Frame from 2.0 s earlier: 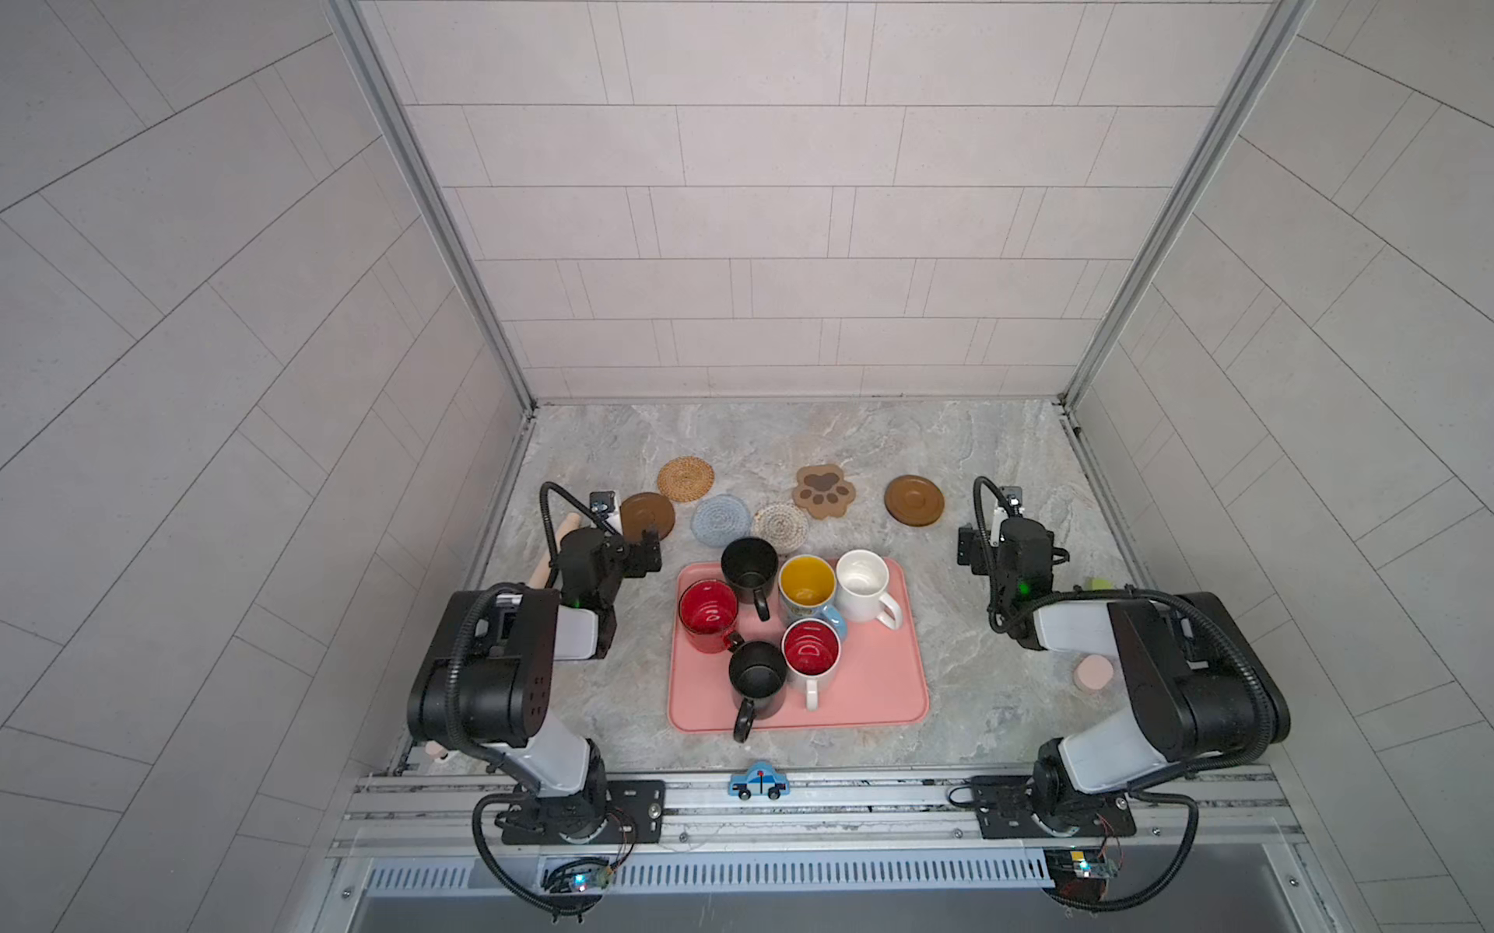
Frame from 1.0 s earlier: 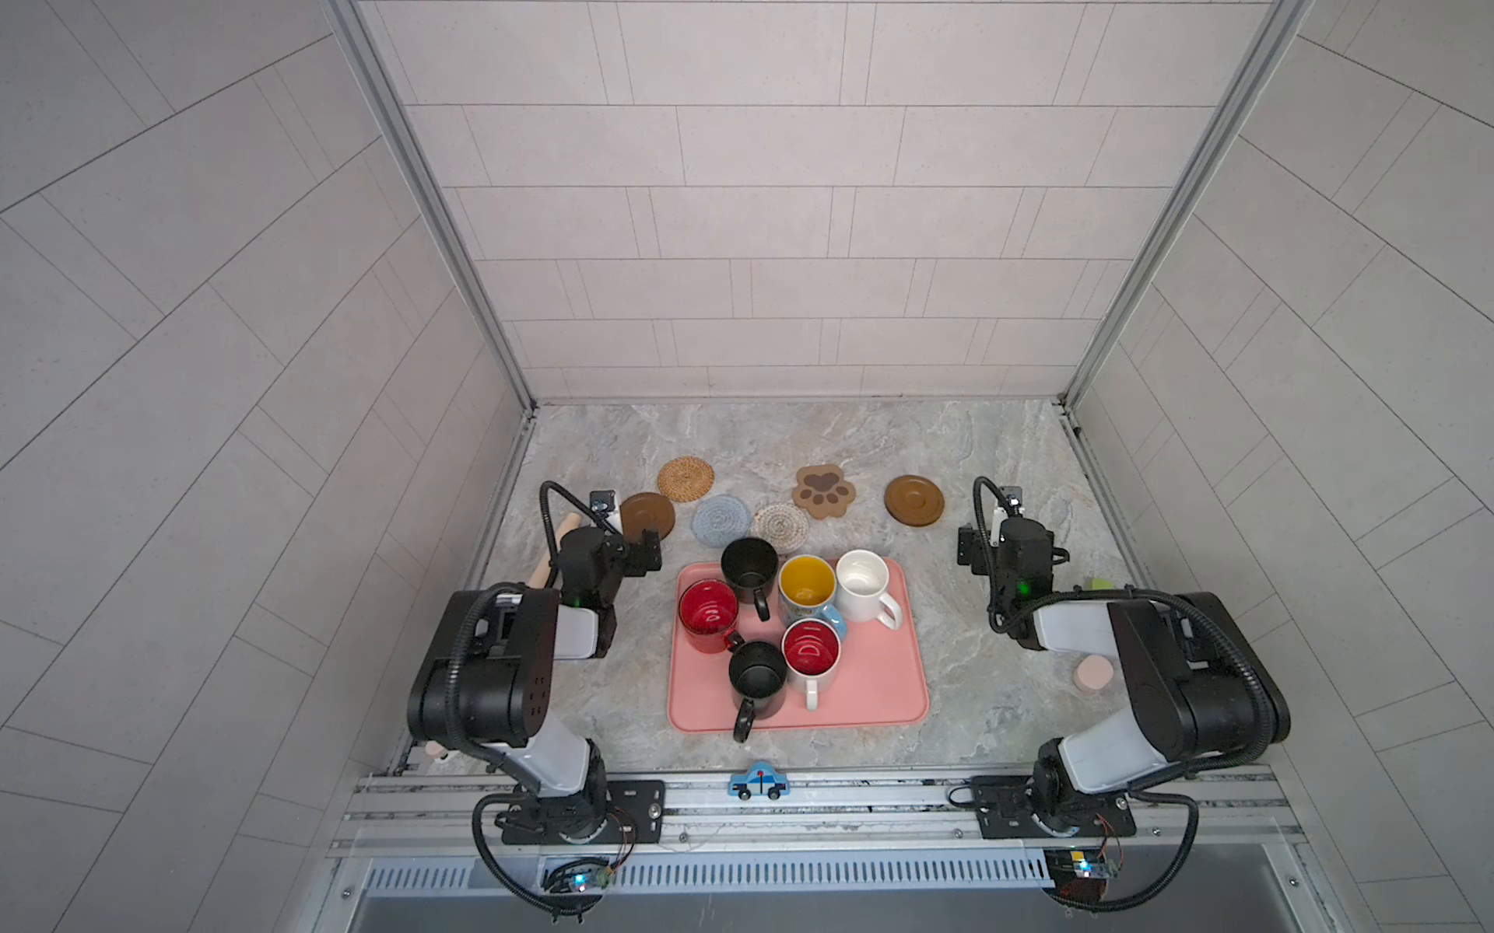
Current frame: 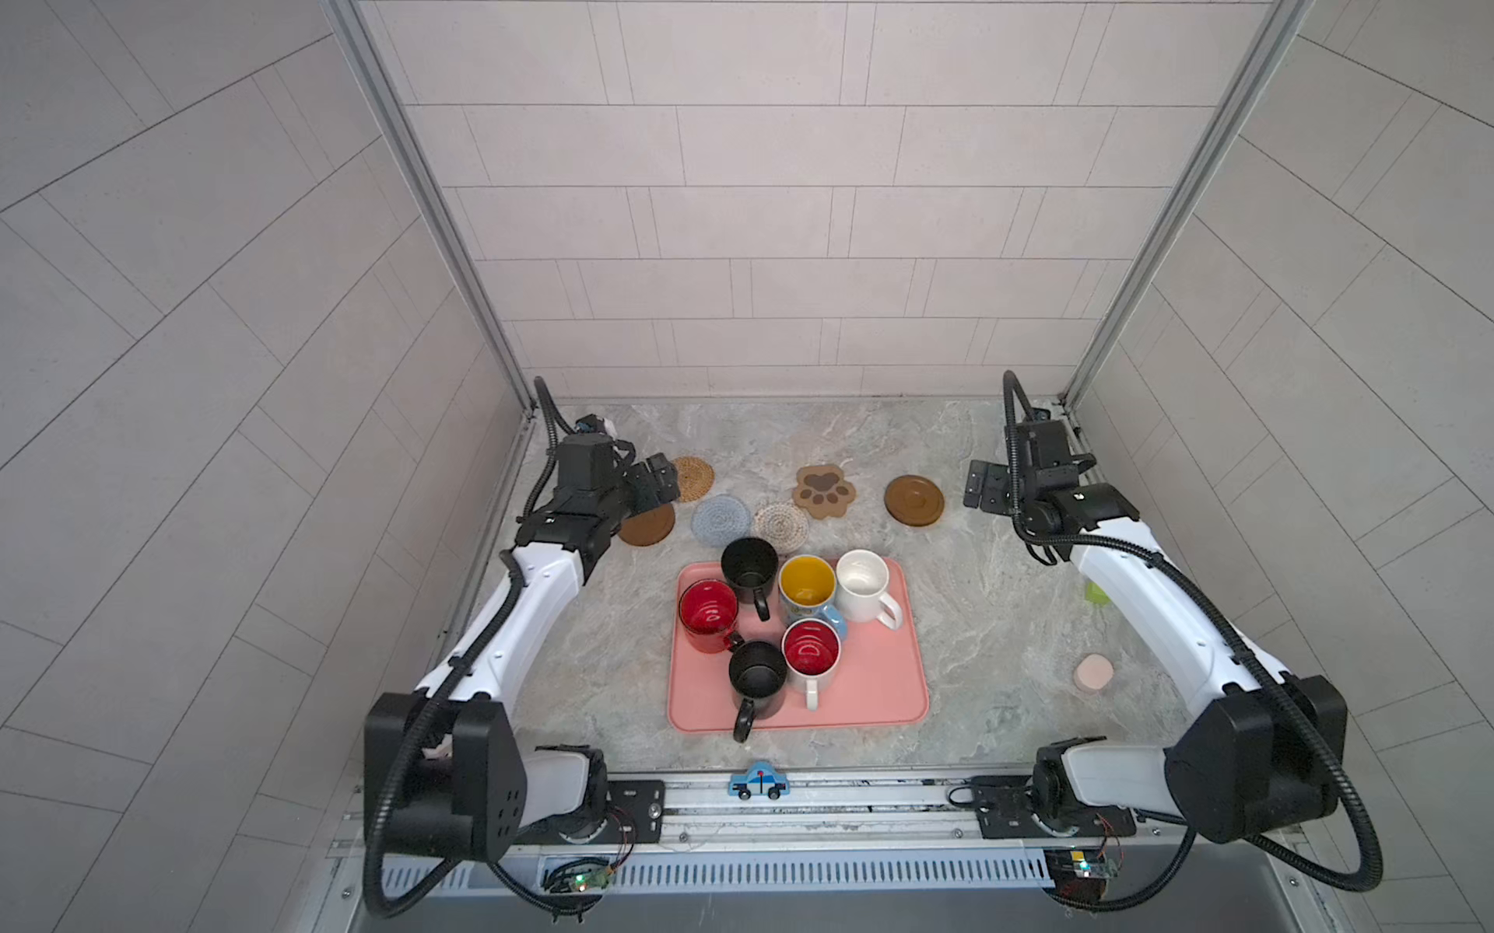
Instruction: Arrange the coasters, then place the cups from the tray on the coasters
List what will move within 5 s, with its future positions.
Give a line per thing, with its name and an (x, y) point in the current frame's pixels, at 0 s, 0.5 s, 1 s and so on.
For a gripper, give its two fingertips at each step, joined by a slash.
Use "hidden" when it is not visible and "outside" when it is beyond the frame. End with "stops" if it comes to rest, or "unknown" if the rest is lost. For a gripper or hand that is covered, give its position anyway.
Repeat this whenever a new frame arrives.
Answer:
tan woven round coaster: (684, 478) (684, 478) (684, 478) (686, 478) (695, 475) (711, 469) (738, 460) (738, 460) (733, 457) stops
left gripper: (668, 457)/(679, 494) (694, 453)/(707, 485) (714, 448)/(726, 478) (721, 439)/(728, 466) (730, 434)/(737, 462) (745, 428)/(752, 455) (768, 418)/(777, 446) (770, 418)/(780, 443) (768, 418)/(777, 446) stops
right gripper: (971, 462)/(962, 501) (971, 488)/(962, 527) (966, 492)/(955, 534) (964, 487)/(952, 529) (966, 492)/(952, 534) (966, 495)/(953, 537) (966, 497)/(955, 539) (969, 499)/(957, 541) (969, 497)/(957, 539) (973, 492)/(962, 534) (963, 466)/(950, 506)

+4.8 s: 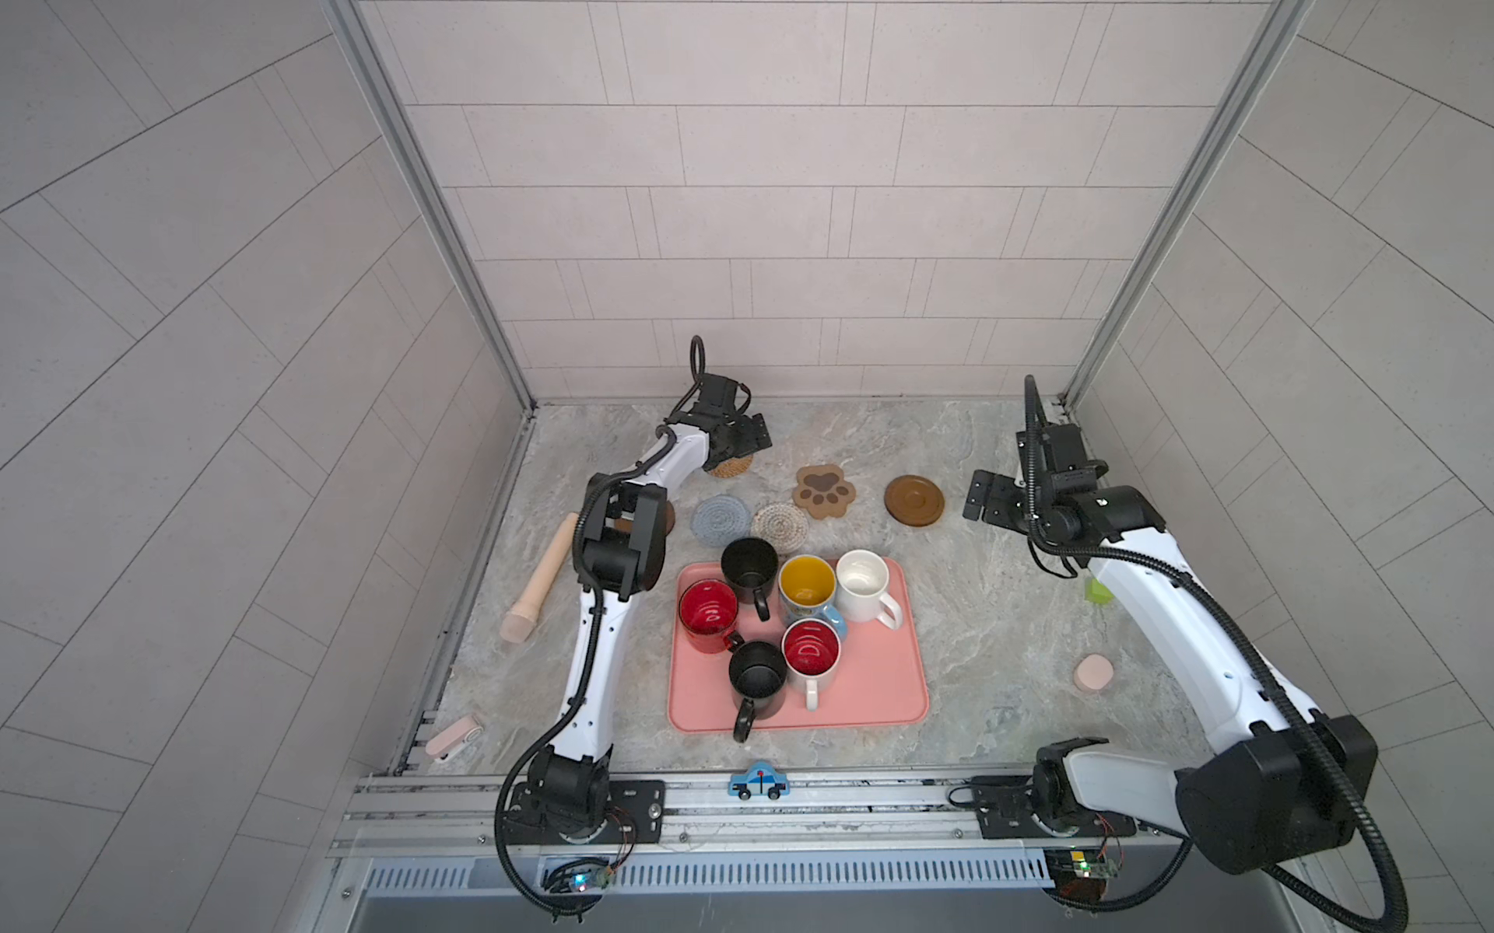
paw-shaped cork coaster: (822, 490) (822, 490) (822, 490) (822, 490) (817, 487) (800, 474) (792, 466) stops
left gripper: (761, 418)/(770, 446) (756, 399)/(766, 432) (731, 441)/(742, 476) (712, 460)/(731, 494) (705, 466)/(726, 501) stops
right gripper: (976, 471)/(962, 515) (943, 457)/(931, 492) (859, 460)/(847, 490) (845, 464)/(833, 492) (829, 462)/(815, 487) (812, 450)/(798, 474) (805, 441)/(791, 463) (807, 436)/(793, 457) (810, 430)/(796, 451) (815, 424)/(801, 446) (809, 415)/(794, 441)

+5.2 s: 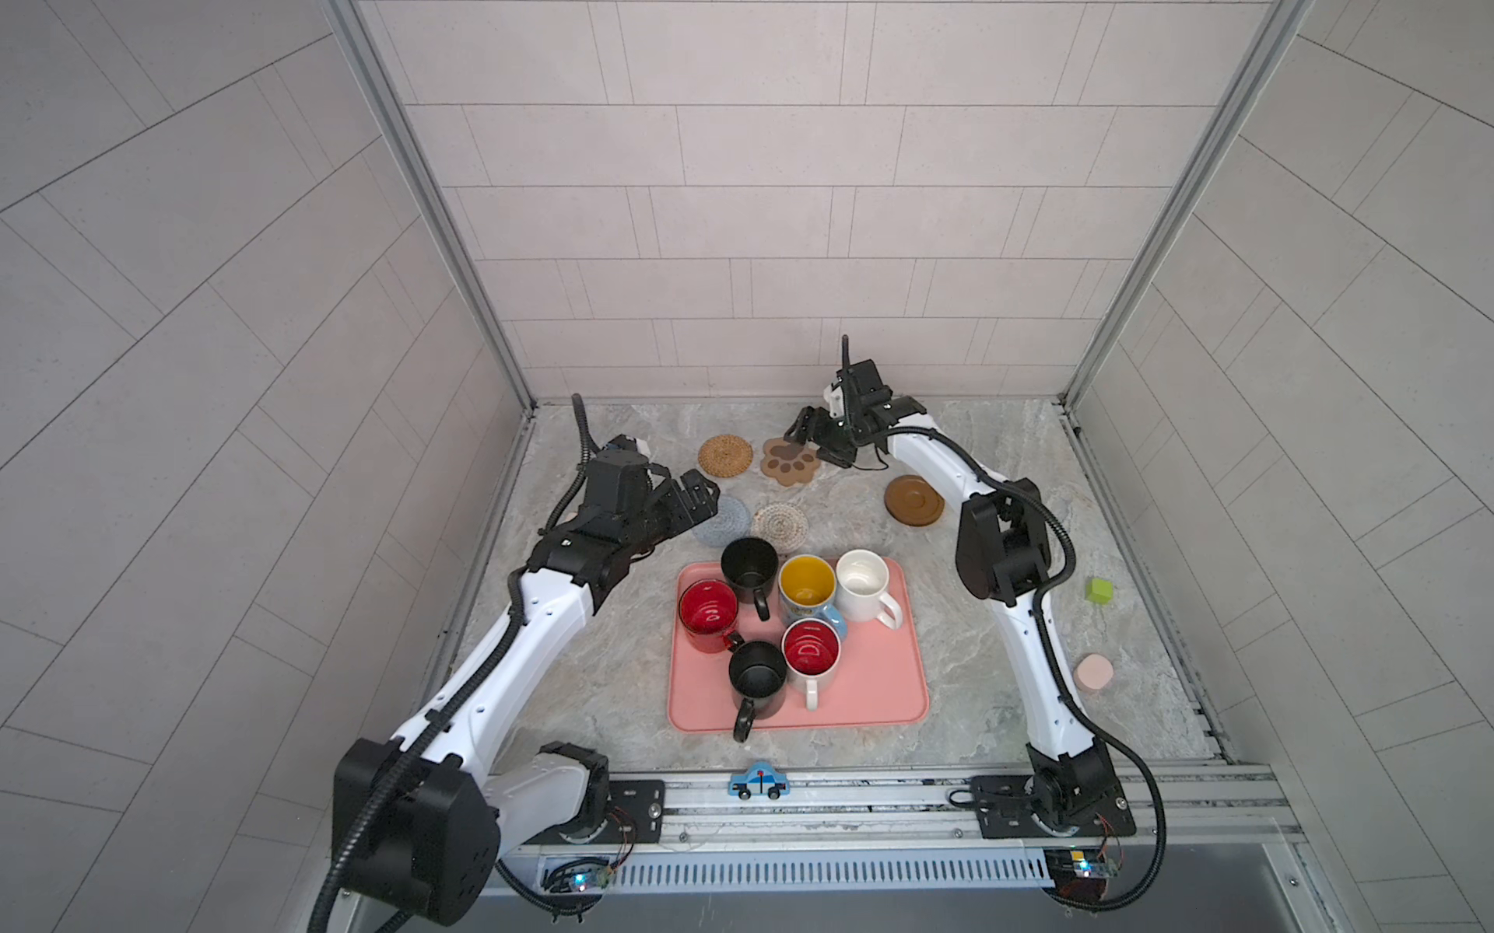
right gripper: (801, 411)/(784, 439) (768, 436)/(754, 462) (766, 439)/(749, 464) (766, 439)/(750, 465) (766, 439)/(751, 466) (769, 437)/(755, 463) (776, 410)/(762, 438) (873, 404)/(859, 432) (917, 455)/(906, 480) (927, 478)/(915, 504) (934, 480)/(922, 506)

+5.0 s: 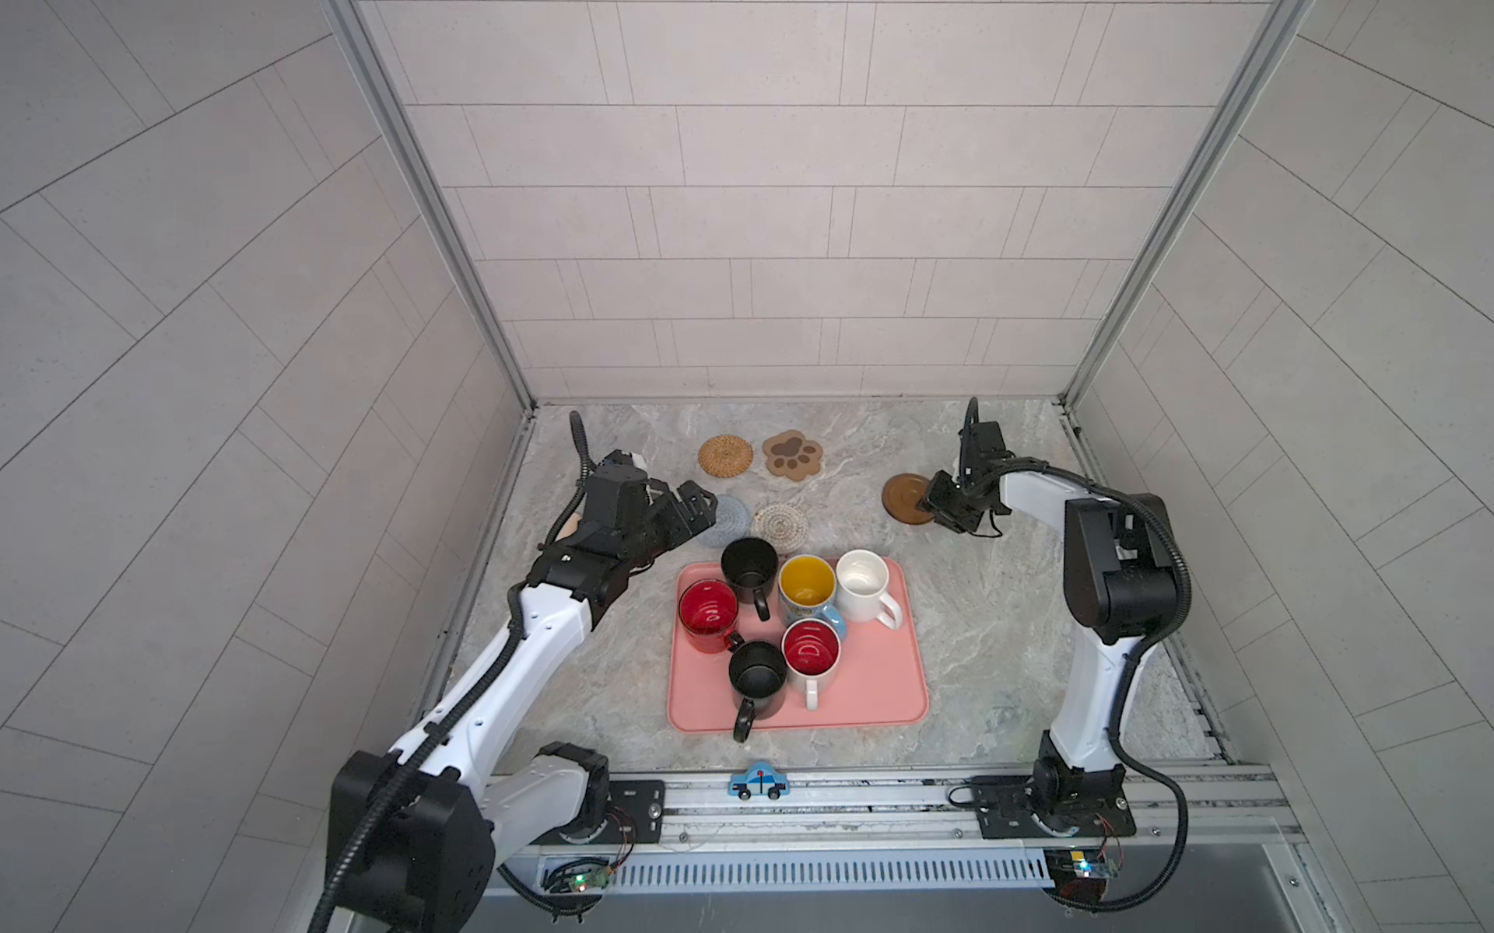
brown wooden round coaster: (910, 497) (902, 491) (889, 481) (871, 471) (859, 466) stops
right gripper: (934, 480)/(922, 506) (930, 477)/(918, 503) (922, 467)/(908, 495) (903, 457)/(889, 485) (894, 453)/(882, 480) (894, 453)/(882, 480) (894, 453)/(882, 480) (892, 453)/(881, 479) (881, 456)/(868, 482) stops

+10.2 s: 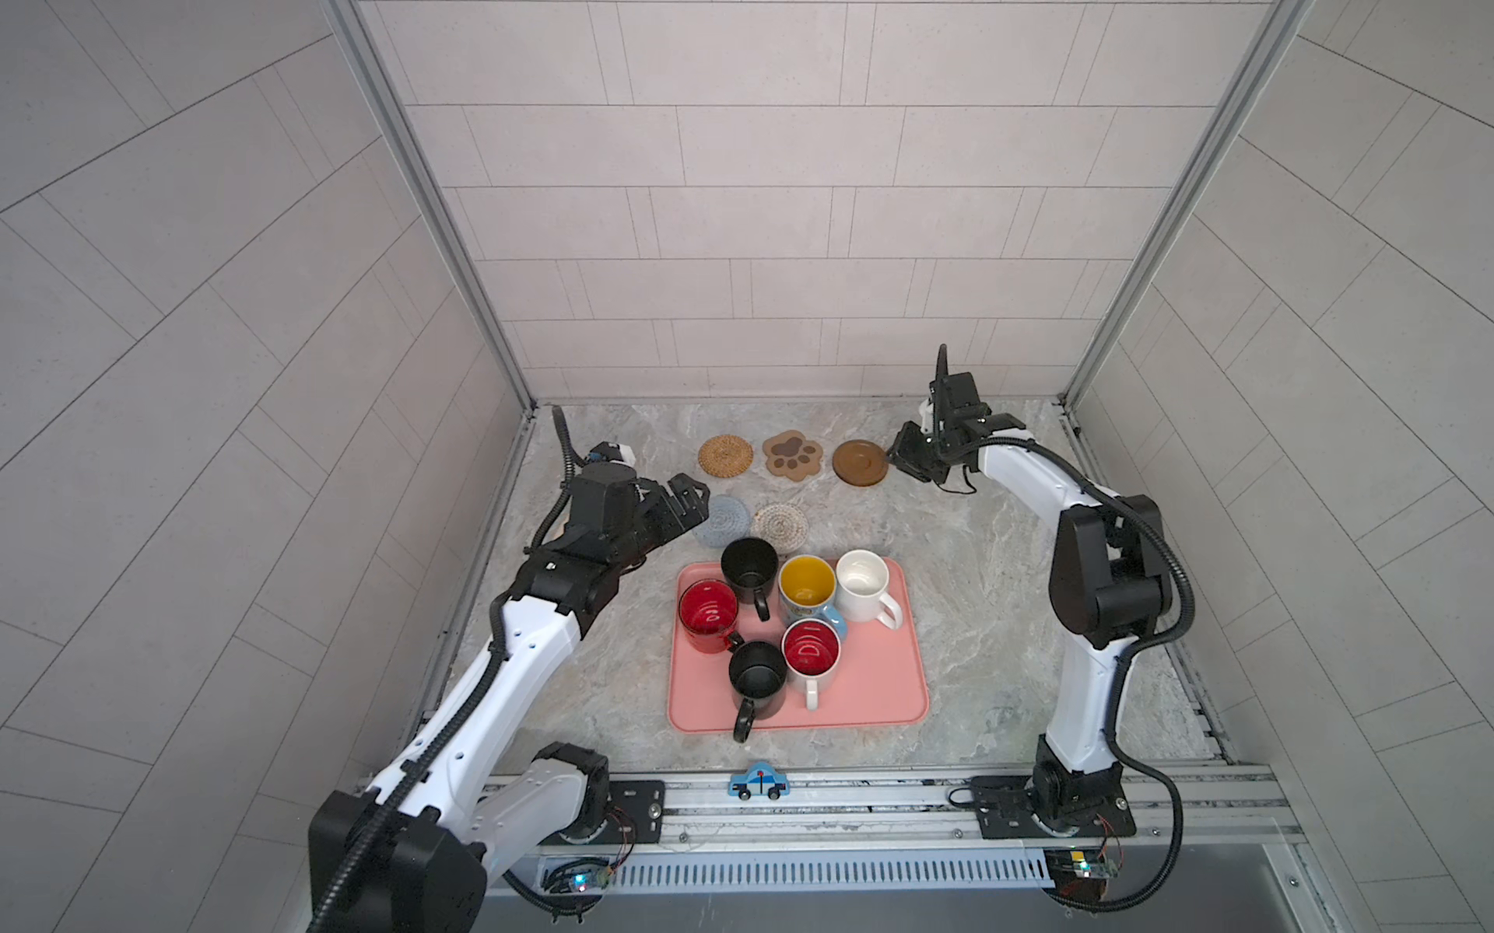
pale speckled woven coaster: (780, 525) (780, 525) (780, 525) (780, 525) (784, 525) (805, 524) (840, 523) (868, 522) stops
left gripper: (686, 473)/(710, 513) (692, 457)/(712, 492) (695, 440)/(712, 470) (694, 430)/(708, 455) (693, 433)/(707, 458) (689, 436)/(703, 462) (689, 436)/(703, 462) (690, 436)/(704, 461) (694, 436)/(708, 460) (697, 437)/(711, 461) (702, 442)/(718, 472)
right gripper: (901, 429)/(889, 457) (873, 452)/(863, 477) (834, 477)/(828, 501) (789, 500)/(792, 523) (782, 506)/(788, 524) (803, 508)/(810, 522) (837, 507)/(845, 520) (863, 507)/(873, 518) (861, 508)/(870, 520) (859, 506)/(869, 518) (861, 494)/(870, 510)

